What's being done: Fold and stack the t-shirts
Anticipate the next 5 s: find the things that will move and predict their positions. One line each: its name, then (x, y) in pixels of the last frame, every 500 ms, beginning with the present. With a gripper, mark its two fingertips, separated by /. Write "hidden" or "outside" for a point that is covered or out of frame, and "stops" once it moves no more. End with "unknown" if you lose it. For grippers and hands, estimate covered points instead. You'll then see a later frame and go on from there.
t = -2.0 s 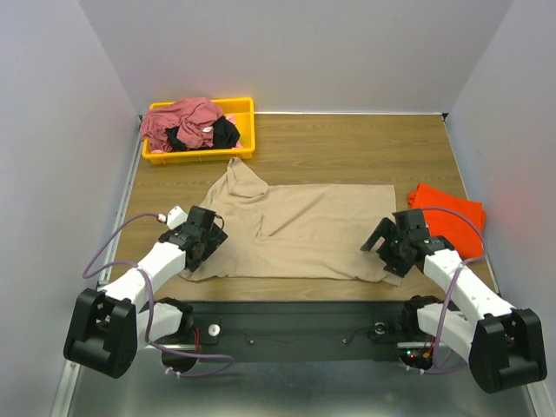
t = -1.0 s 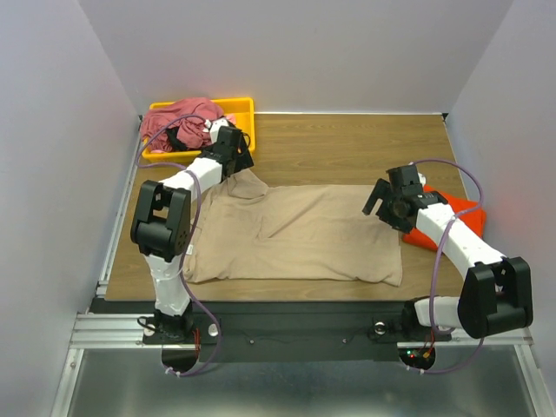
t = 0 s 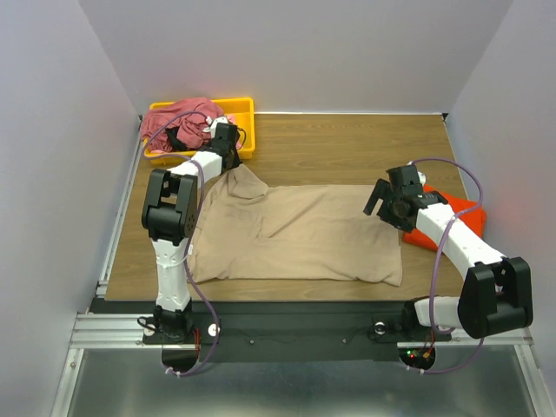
robot's left gripper: (231, 164)/(233, 163) (231, 168)/(231, 168) (228, 167)/(228, 167) (225, 170)/(225, 170) (227, 173)/(227, 173) (227, 181)/(227, 181) (227, 183)/(227, 183) (225, 186)/(225, 186) (226, 193)/(226, 193) (227, 193)/(227, 193) (223, 197)/(223, 197)
robot's right gripper: (368, 213)/(394, 225) (366, 209)/(393, 221) (365, 193)/(390, 206) (366, 180)/(389, 192) (368, 173)/(390, 184) (371, 172)/(386, 180) (374, 175)/(391, 183) (379, 179)/(387, 184) (380, 184)/(389, 190) (385, 188)/(385, 188) (389, 195)/(389, 195)

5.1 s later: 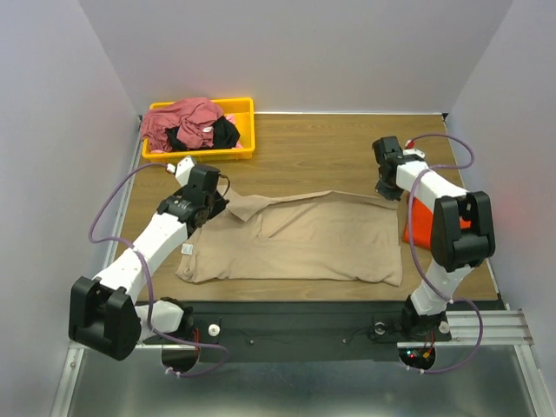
beige t-shirt: (291, 238) (291, 242) (291, 244) (291, 246) (291, 246) (289, 247) (288, 248) (288, 248) (290, 242) (307, 234) (306, 223)
robot's left gripper: (221, 203)/(221, 203) (214, 224)/(214, 224) (212, 253)/(212, 253) (202, 254)/(222, 232) (230, 231)/(253, 216) (218, 237)/(240, 219) (182, 258)/(201, 236) (204, 226)/(225, 206) (231, 222)/(254, 208) (283, 188)/(307, 181) (316, 162)/(340, 157)
robot's right gripper: (390, 198)/(390, 198) (394, 209)/(394, 209) (393, 226)/(394, 226) (376, 217)/(403, 230) (365, 225)/(392, 236) (364, 230)/(390, 241) (364, 229)/(390, 240) (358, 213)/(384, 223) (346, 219)/(371, 228) (338, 240)/(363, 248) (302, 267)/(328, 268)

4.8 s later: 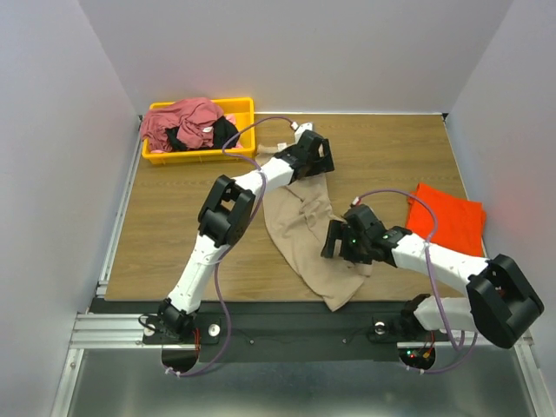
beige t-shirt: (309, 225) (301, 221) (295, 217) (295, 217) (295, 217) (295, 217) (295, 217) (295, 217) (295, 210) (296, 192) (296, 183)
robot's left gripper: (307, 171)/(332, 166) (316, 155)/(338, 146) (305, 148)/(325, 136) (297, 107)/(324, 95) (250, 216)/(275, 206) (239, 286)/(262, 279) (245, 293)/(258, 289) (257, 291)/(257, 291) (266, 272)/(266, 272) (267, 219)/(267, 219) (267, 188)/(267, 188)
robot's right gripper: (320, 257)/(346, 262) (280, 282)/(306, 279) (278, 296)/(305, 293) (286, 283)/(313, 282) (308, 274)/(335, 277) (312, 302)/(340, 302) (316, 307)/(338, 308) (324, 313)/(329, 313) (316, 288)/(317, 288) (319, 234)/(319, 234) (320, 202)/(320, 202)

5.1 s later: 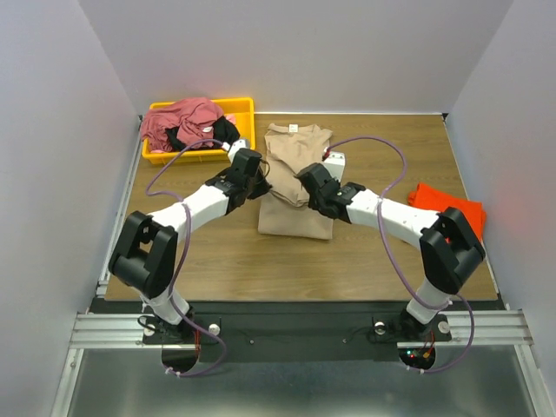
beige t-shirt: (296, 182) (297, 179) (296, 177) (296, 176) (296, 176) (297, 171) (297, 169) (297, 168) (296, 175) (302, 212) (302, 206)
robot's left gripper: (268, 185)/(268, 185) (269, 177)/(269, 177) (261, 178)/(274, 172) (244, 189)/(268, 176) (236, 222)/(259, 209) (240, 219)/(262, 206) (264, 219)/(271, 215) (272, 214)/(272, 214) (270, 217)/(270, 217) (272, 269)/(273, 269) (274, 243)/(274, 243)
robot's right gripper: (320, 198)/(321, 198) (322, 188)/(323, 188) (311, 181)/(326, 184) (308, 186)/(334, 190) (294, 180)/(320, 182) (301, 165)/(327, 168) (324, 214)/(348, 221) (324, 213)/(341, 218) (327, 215)/(327, 215) (340, 260)/(341, 260) (344, 235)/(344, 235)

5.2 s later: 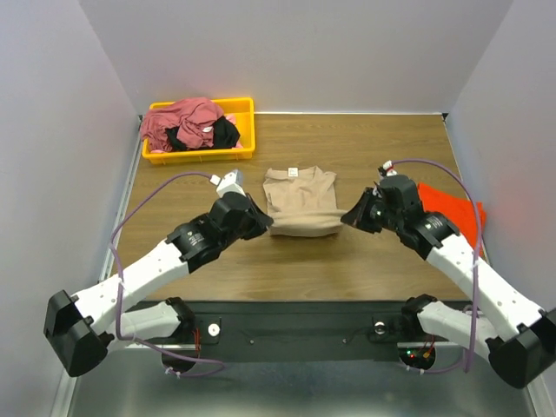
beige t-shirt: (302, 203) (300, 195) (296, 187) (299, 187) (299, 187) (300, 192) (303, 214) (306, 236) stops
robot's left gripper: (270, 220)/(270, 220) (261, 180)/(262, 179) (263, 156)/(263, 156) (269, 156)/(276, 153) (262, 169)/(283, 161) (269, 193)/(288, 185) (271, 224)/(288, 217) (258, 235)/(280, 228) (272, 202)/(294, 193) (270, 204)/(290, 194) (247, 185)/(271, 173)
robot's right gripper: (343, 218)/(344, 218) (333, 177)/(334, 177) (330, 167)/(331, 167) (328, 168)/(340, 174) (312, 169)/(335, 178) (301, 197)/(321, 206) (313, 225)/(331, 233) (322, 233)/(340, 239) (310, 206)/(331, 216) (306, 196)/(326, 207) (322, 188)/(345, 194)

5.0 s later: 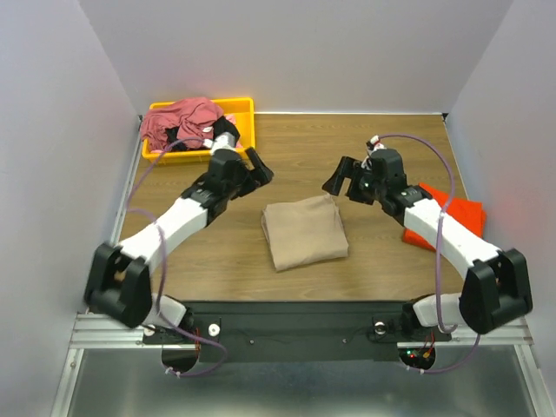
beige t-shirt: (305, 233) (305, 233) (302, 233) (296, 231) (350, 226) (382, 213) (414, 200) (442, 193) (454, 213) (457, 218) (457, 219)
robot's left gripper: (247, 185)/(271, 173) (205, 235)/(228, 217) (201, 243)/(223, 224) (202, 241)/(224, 223) (202, 239)/(225, 222) (202, 240)/(224, 222) (202, 238)/(225, 221) (203, 236)/(227, 220) (205, 237)/(229, 222) (205, 237)/(229, 221) (204, 225)/(227, 208)
robot's right gripper: (322, 188)/(345, 194) (327, 224)/(353, 226) (320, 228)/(334, 227) (322, 225)/(325, 225) (375, 217)/(379, 217) (425, 188)/(429, 188) (446, 171)/(450, 171) (457, 182)/(461, 182) (464, 201)/(495, 206) (453, 197)/(483, 208) (410, 190)/(435, 207)

